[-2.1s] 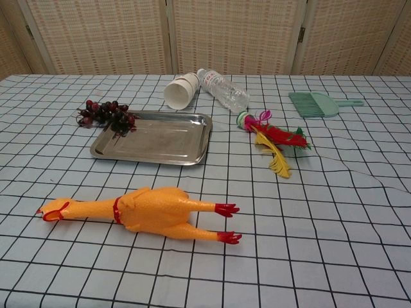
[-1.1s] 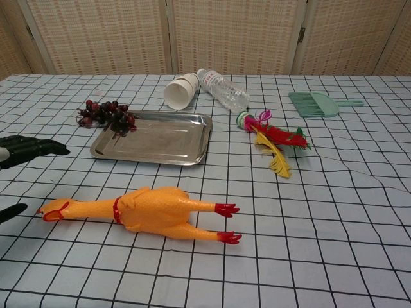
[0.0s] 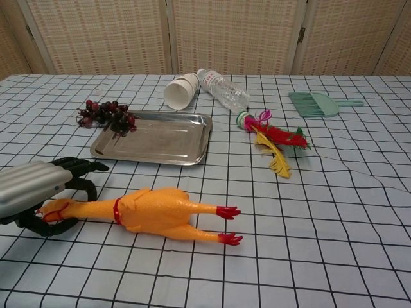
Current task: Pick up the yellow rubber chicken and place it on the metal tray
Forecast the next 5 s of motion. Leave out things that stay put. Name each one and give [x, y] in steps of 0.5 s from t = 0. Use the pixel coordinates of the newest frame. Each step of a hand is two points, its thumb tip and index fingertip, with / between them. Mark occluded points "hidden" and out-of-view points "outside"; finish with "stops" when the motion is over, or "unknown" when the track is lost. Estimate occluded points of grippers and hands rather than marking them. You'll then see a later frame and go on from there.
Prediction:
yellow rubber chicken: [146, 214] [156, 217] [167, 208] [171, 197] [179, 189] [193, 182] [196, 177] [194, 166] [186, 164] [176, 159] [182, 160]
left robot hand: [77, 220]/[108, 169] [87, 214]/[98, 200] [91, 210]/[103, 194] [91, 201]/[102, 183] [97, 194]/[109, 175] [109, 187]/[121, 166] [115, 182]/[126, 162] [113, 177]/[123, 158] [106, 168]/[115, 149] [98, 159]/[106, 140] [102, 161]/[110, 142]
right robot hand: outside outside outside [389, 210]/[350, 126] [328, 208]/[284, 130] [252, 204]/[222, 133] [216, 199]/[206, 147] [211, 181]/[203, 136] [220, 189]/[201, 131] [232, 194]/[200, 119] [225, 182]/[200, 120]

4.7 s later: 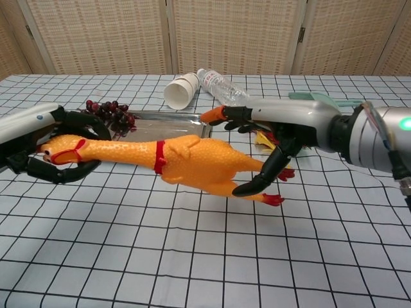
yellow rubber chicken: [179, 162] [184, 158] [188, 156] [186, 161] [182, 149] [181, 132] [172, 106] [160, 107] [152, 115] [143, 119] [132, 130]
left robot hand: [100, 161]/[108, 142] [103, 161]/[111, 142] [106, 160]/[113, 141] [104, 156]/[110, 139] [105, 147]/[109, 130] [112, 125]/[118, 108] [113, 101]/[116, 85] [105, 103]/[107, 89] [93, 116]/[106, 93] [82, 120]/[101, 89] [66, 137]/[90, 108]
right robot hand: [233, 193]/[201, 118] [219, 176]/[199, 122] [208, 165]/[198, 127] [211, 173]/[197, 122] [249, 144]/[220, 62] [318, 119]/[282, 37] [350, 123]/[313, 46] [349, 132]/[311, 56] [354, 135]/[314, 58] [359, 135]/[317, 55] [367, 132]/[323, 46]

